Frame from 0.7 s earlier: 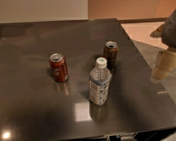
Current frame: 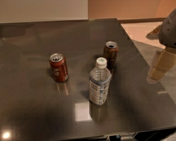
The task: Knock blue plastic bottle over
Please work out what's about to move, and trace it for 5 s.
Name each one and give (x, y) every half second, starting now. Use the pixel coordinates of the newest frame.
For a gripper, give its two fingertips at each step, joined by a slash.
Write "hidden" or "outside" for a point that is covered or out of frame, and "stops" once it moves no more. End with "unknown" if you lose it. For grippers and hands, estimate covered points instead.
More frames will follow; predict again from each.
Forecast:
clear plastic bottle with blue label: (100, 84) (100, 84) (100, 84) (100, 84) (99, 86) (101, 84) (108, 74) (116, 76) (125, 78) (124, 84) (124, 89)
robot gripper: (150, 82)/(147, 37) (136, 90)/(131, 44) (121, 99)/(114, 51) (109, 108)/(101, 59) (100, 104)/(96, 68) (97, 94)/(96, 72) (104, 82)/(102, 62) (113, 84)/(111, 65) (122, 87)/(119, 67) (121, 94)/(118, 74) (119, 102)/(117, 79)

